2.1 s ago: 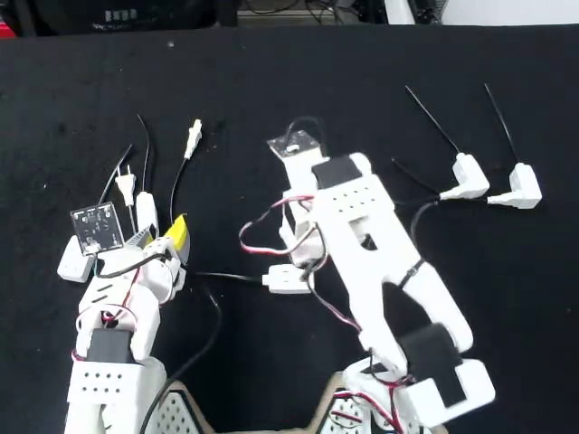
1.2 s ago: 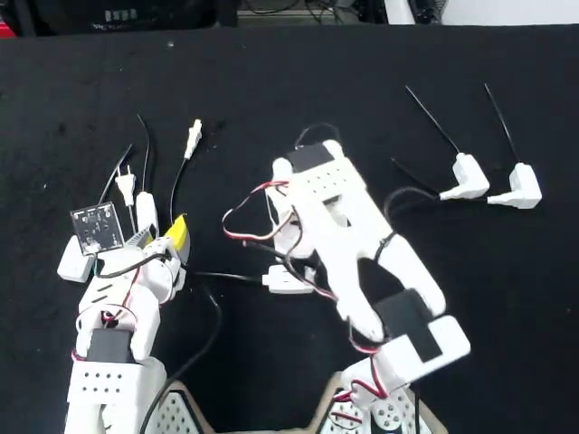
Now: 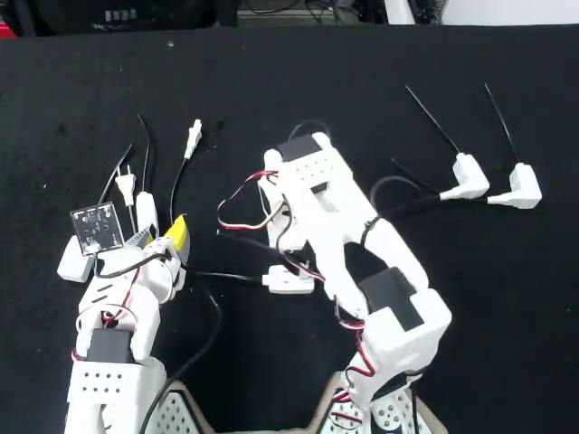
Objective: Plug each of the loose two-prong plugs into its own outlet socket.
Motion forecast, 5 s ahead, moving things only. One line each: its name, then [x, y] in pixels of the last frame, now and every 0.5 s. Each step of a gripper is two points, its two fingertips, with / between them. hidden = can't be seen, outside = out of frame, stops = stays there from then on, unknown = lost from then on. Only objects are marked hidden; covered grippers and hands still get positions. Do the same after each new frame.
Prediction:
white two-prong plug with black cord: [193, 139] [193, 139] [193, 139] [193, 139] [193, 139] [193, 139] [193, 139] [193, 139] [193, 139] [193, 134] [193, 126]
left gripper: [184, 215]/[152, 227] [184, 215]/[152, 227] [184, 215]/[152, 227] [184, 215]/[152, 227] [184, 215]/[152, 227] [177, 215]/[145, 227] [168, 214]/[137, 227] [158, 214]/[128, 228] [148, 215]/[118, 229] [141, 216]/[111, 231] [141, 216]/[111, 231]
right gripper: [297, 274]/[308, 263] [298, 276]/[308, 265] [298, 277]/[308, 266] [296, 275]/[305, 263] [295, 273]/[302, 259] [295, 269]/[298, 255] [294, 265]/[294, 250] [293, 267]/[292, 250] [291, 275]/[290, 258] [320, 251]/[325, 236] [386, 189]/[400, 182]

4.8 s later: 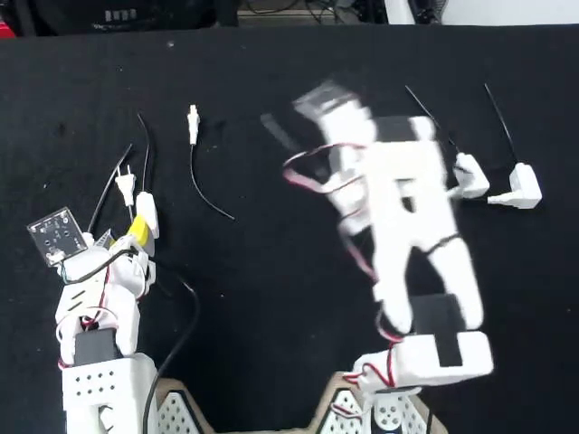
white outlet socket with black cord: hidden [413, 165] [431, 164] hidden hidden hidden [432, 165] stops
left gripper: [141, 216]/[111, 231] [141, 216]/[111, 231] [147, 216]/[117, 229] [147, 216]/[117, 229] [147, 216]/[117, 229] [141, 212]/[110, 225] [126, 200]/[94, 215] [91, 194]/[59, 215] [92, 201]/[61, 217] [104, 212]/[72, 221] [128, 201]/[93, 212]
right gripper: [365, 207]/[377, 196] [417, 163]/[433, 160] [434, 165]/[451, 163] [422, 167]/[445, 165] [410, 170]/[438, 168] [372, 197]/[400, 192] [295, 261]/[315, 248] [280, 274]/[298, 259] stops

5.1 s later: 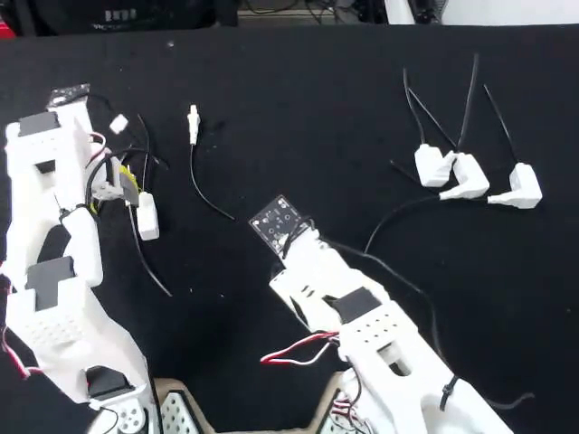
white outlet socket with black cord: [147, 214] [147, 214] [143, 215] [127, 217] [129, 217] [125, 219] [122, 221] [119, 222] [131, 219] [169, 233] [208, 271]
left gripper: [133, 197]/[98, 209] [193, 201]/[153, 204] [156, 206]/[119, 212] [134, 203]/[98, 212] [158, 201]/[118, 207] [151, 209]/[112, 215] [144, 217]/[106, 222] [137, 221]/[102, 225] [147, 212]/[116, 217] [188, 223]/[157, 223] [221, 259]/[188, 253]
right gripper: [280, 274]/[298, 259] [280, 274]/[298, 259] [280, 274]/[298, 259] [280, 274]/[298, 259] [280, 274]/[298, 259] [280, 274]/[298, 259] [280, 274]/[298, 259] [280, 274]/[298, 259] [291, 265]/[311, 252] [317, 247]/[339, 238] [333, 238]/[356, 231]

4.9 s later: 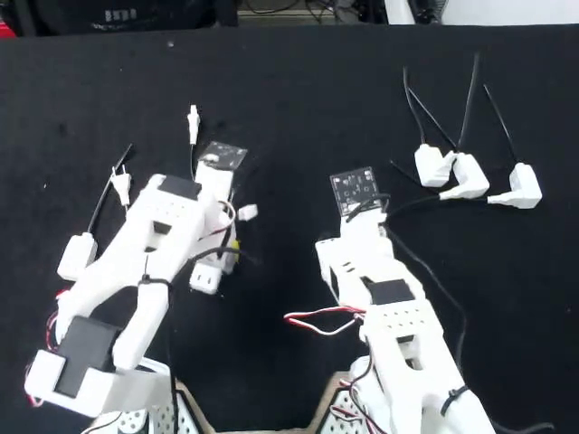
white outlet socket with black cord: [208, 270] [210, 272] [248, 280] [270, 281] [270, 281] [263, 282] [225, 321] [216, 327] [237, 319] [272, 277] [274, 273]
left gripper: [229, 263]/[197, 254] [190, 244]/[153, 247] [234, 272]/[206, 267] [248, 269]/[228, 267] [266, 235]/[249, 235] [246, 231]/[235, 231] [204, 267]/[192, 268] [190, 295]/[176, 294] [219, 318]/[205, 317] [251, 291]/[237, 291] [227, 245]/[214, 247]
right gripper: [333, 238]/[356, 231] [333, 238]/[356, 231] [343, 230]/[366, 225] [343, 230]/[366, 225] [343, 230]/[366, 225] [343, 230]/[366, 225] [343, 230]/[366, 225] [343, 230]/[366, 225] [343, 230]/[366, 225] [343, 230]/[366, 225] [348, 228]/[372, 224]

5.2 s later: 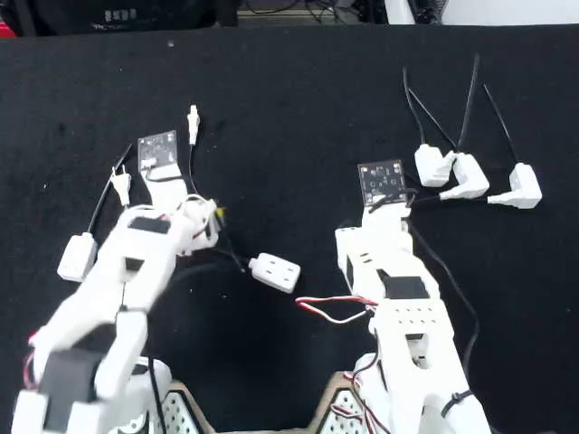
white two-prong plug with black cord: [121, 186] [121, 186] [121, 186] [121, 186] [121, 186] [120, 187] [119, 188] [204, 222] [282, 256] [316, 265] [321, 268]
left gripper: [218, 226]/[205, 230] [175, 228]/[157, 233] [149, 193]/[127, 201] [144, 187]/[120, 194] [139, 181]/[113, 188] [135, 180]/[112, 185] [132, 179]/[112, 183] [223, 214]/[203, 212] [299, 259]/[281, 250] [239, 215]/[216, 213] [200, 220]/[183, 226]
right gripper: [350, 227]/[375, 223] [350, 227]/[375, 223] [350, 227]/[375, 223] [348, 227]/[373, 224] [347, 228]/[371, 224] [347, 227]/[372, 223] [348, 225]/[374, 222] [411, 241]/[439, 243] [413, 257]/[441, 261] [355, 270]/[383, 263] [319, 274]/[345, 267]

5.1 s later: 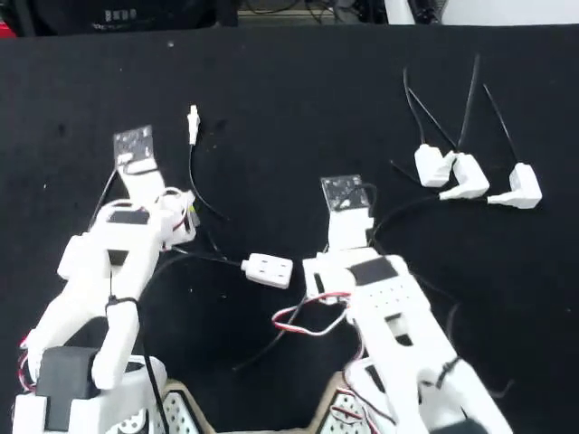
white outlet socket with black cord: [268, 270] [268, 270] [253, 273] stops
white two-prong plug with black cord: [320, 269] [317, 262] [315, 246] [381, 210] hidden hidden hidden hidden hidden hidden hidden
right gripper: [313, 274]/[338, 269] [308, 267]/[326, 260] [308, 250]/[325, 243] [371, 207]/[385, 196] [361, 252]/[370, 237] [349, 287]/[360, 273] [353, 286]/[364, 273] [341, 302]/[351, 288] [354, 291]/[362, 277] [353, 289]/[362, 275] [348, 282]/[358, 268]

